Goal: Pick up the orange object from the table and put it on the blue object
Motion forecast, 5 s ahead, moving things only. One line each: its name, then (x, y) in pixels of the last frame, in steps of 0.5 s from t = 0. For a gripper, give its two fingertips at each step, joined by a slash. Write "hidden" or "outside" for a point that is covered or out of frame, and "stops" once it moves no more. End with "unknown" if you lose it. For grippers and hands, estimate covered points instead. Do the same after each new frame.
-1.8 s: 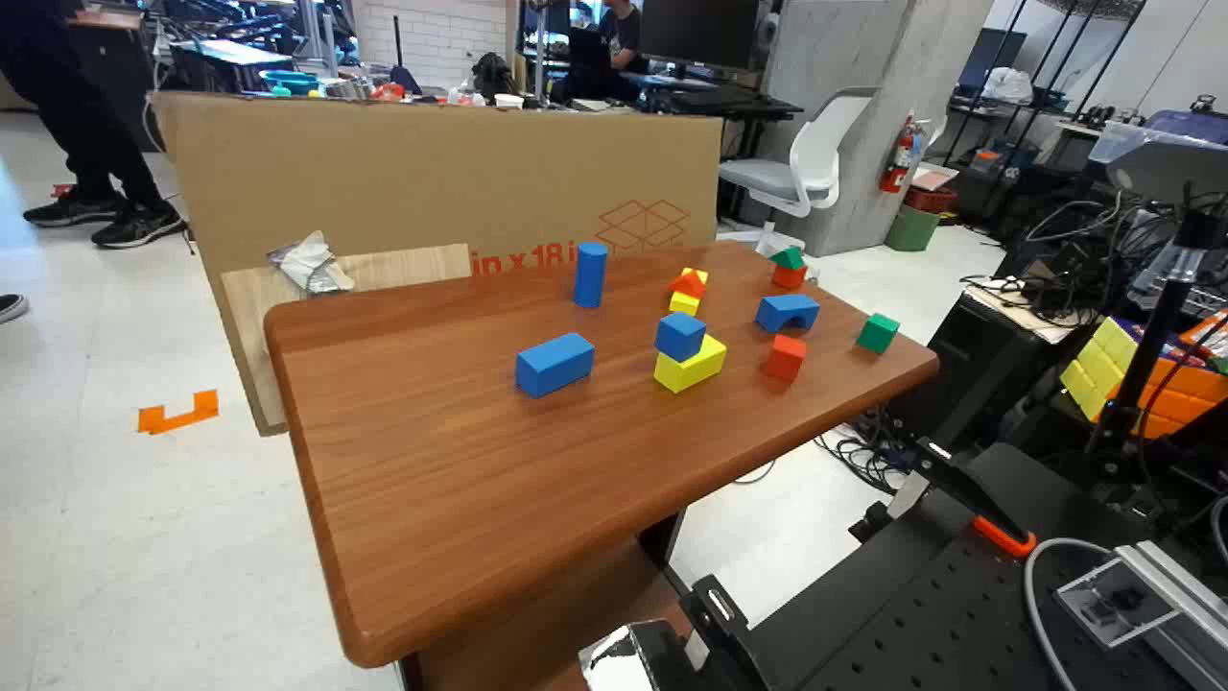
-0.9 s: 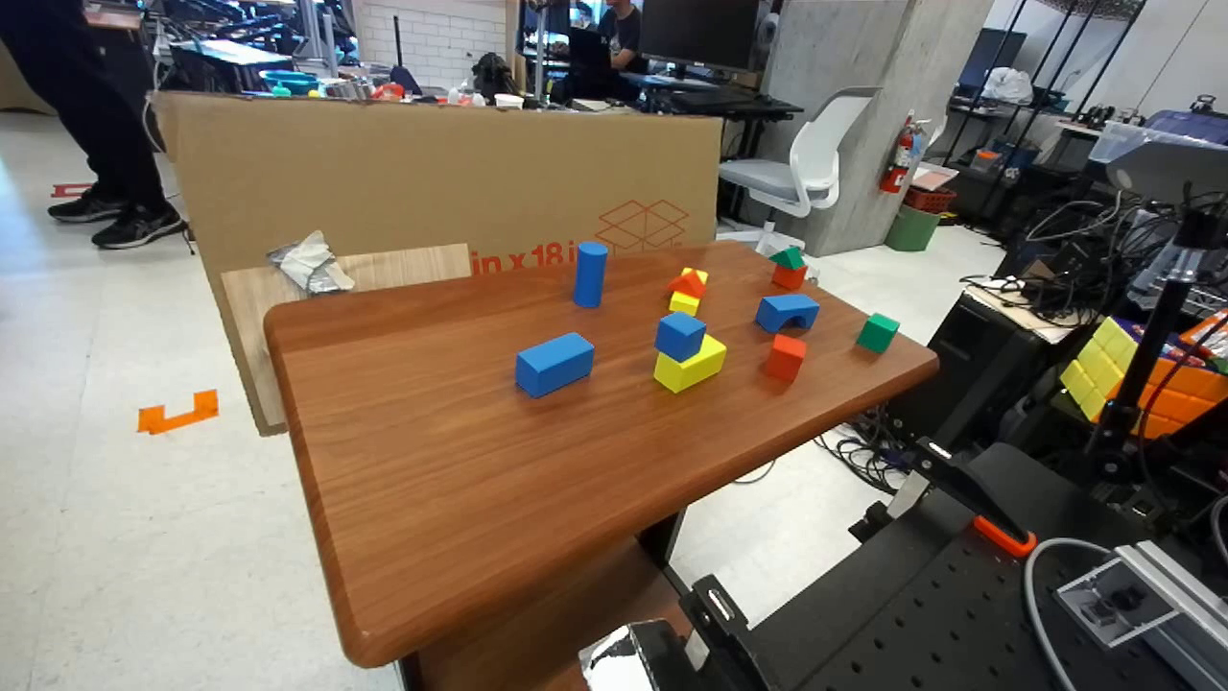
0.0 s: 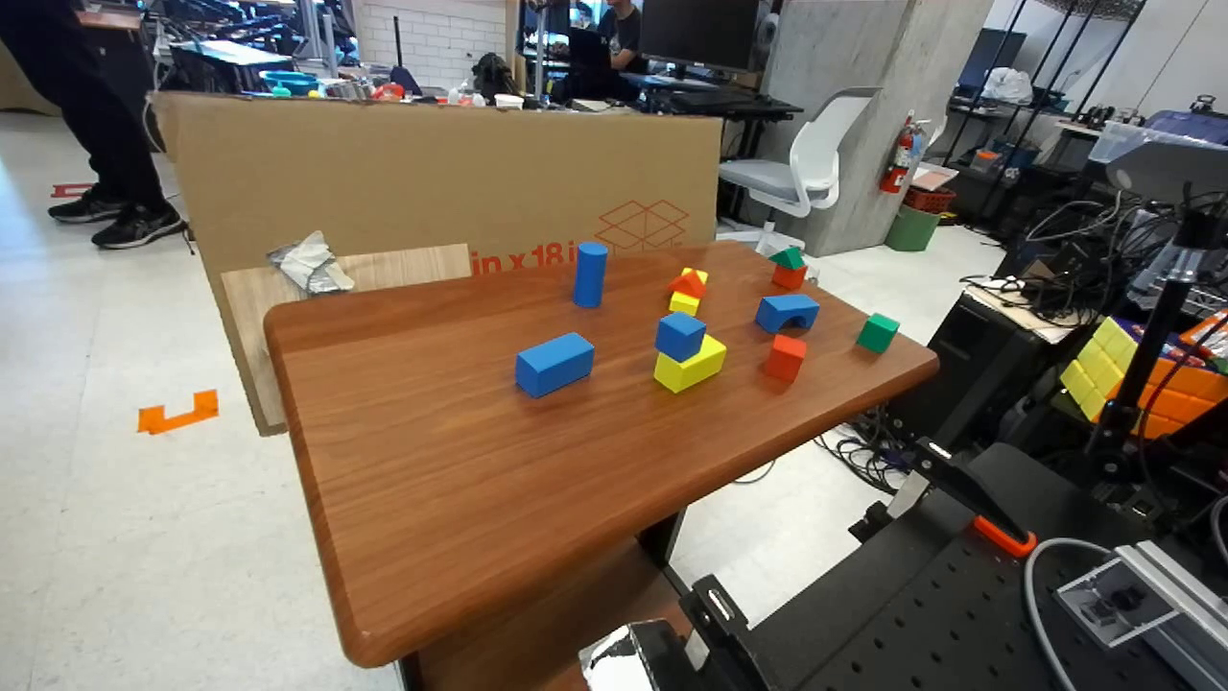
gripper: outside outside outside (875, 137)/(858, 142) (859, 242)/(840, 264) (842, 277)/(826, 309) (830, 298)/(816, 336) (828, 325)/(815, 368) (826, 341)/(812, 387) (796, 360)/(787, 389) (785, 345)/(777, 362)

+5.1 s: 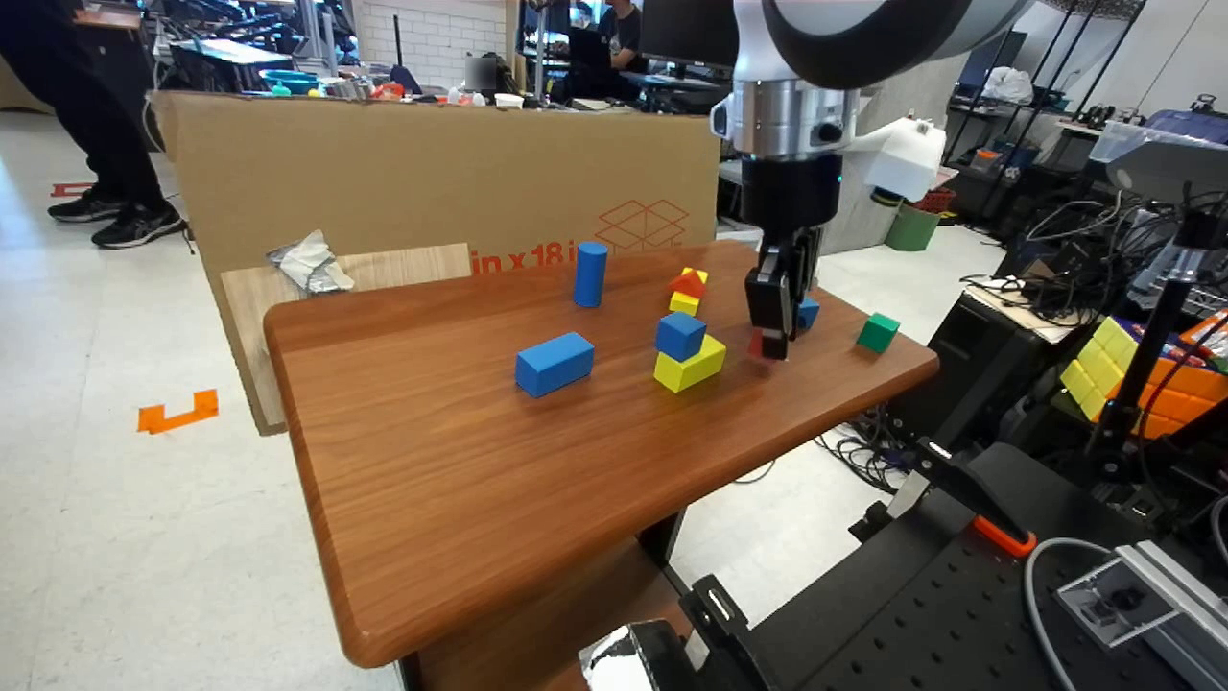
orange cube: (769, 342) (711, 255) (653, 169) (605, 107) (600, 143) (594, 179) (598, 199) (603, 216) (603, 223) stops
gripper: (784, 339)/(775, 356) (760, 248)/(745, 257) (674, 129)/(650, 128) (620, 119)/(591, 116) (611, 161)/(582, 159) (609, 193)/(580, 191) (614, 211)/(585, 210) (618, 225)/(589, 225) (625, 236)/(596, 236) (621, 240)/(591, 240) (615, 243)/(585, 243)

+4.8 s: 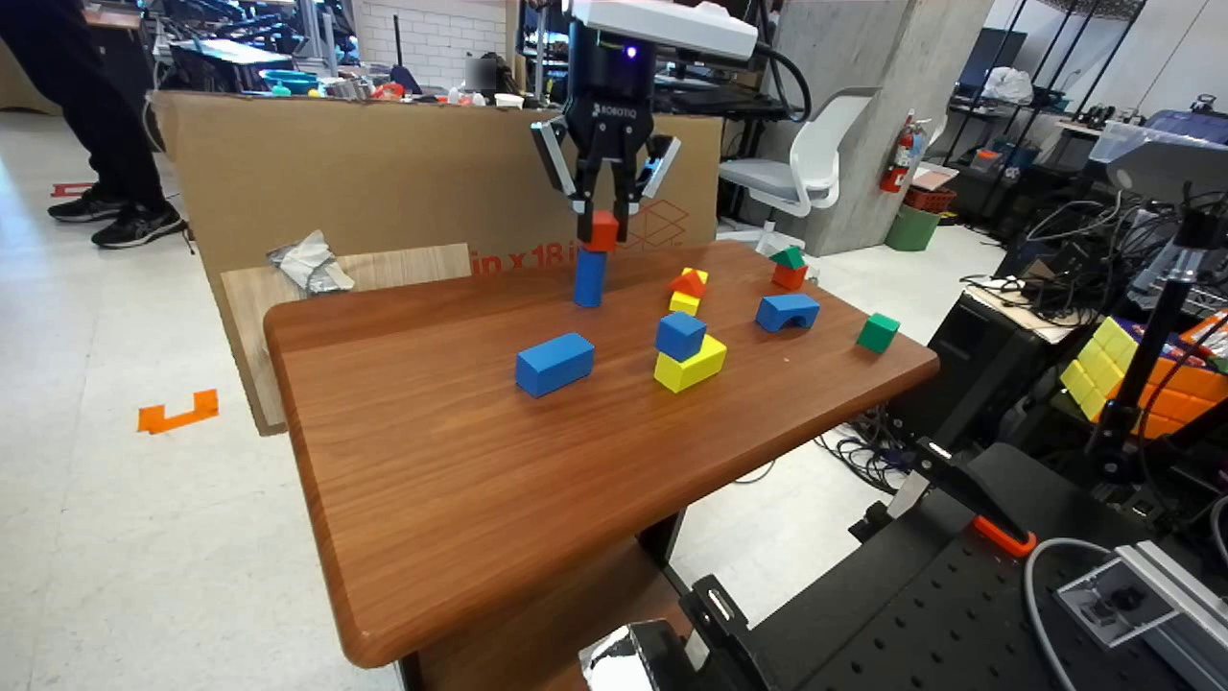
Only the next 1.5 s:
gripper: (618, 241)/(588, 242) (615, 242)/(577, 242) (637, 206)/(555, 204) (668, 90)/(578, 75)

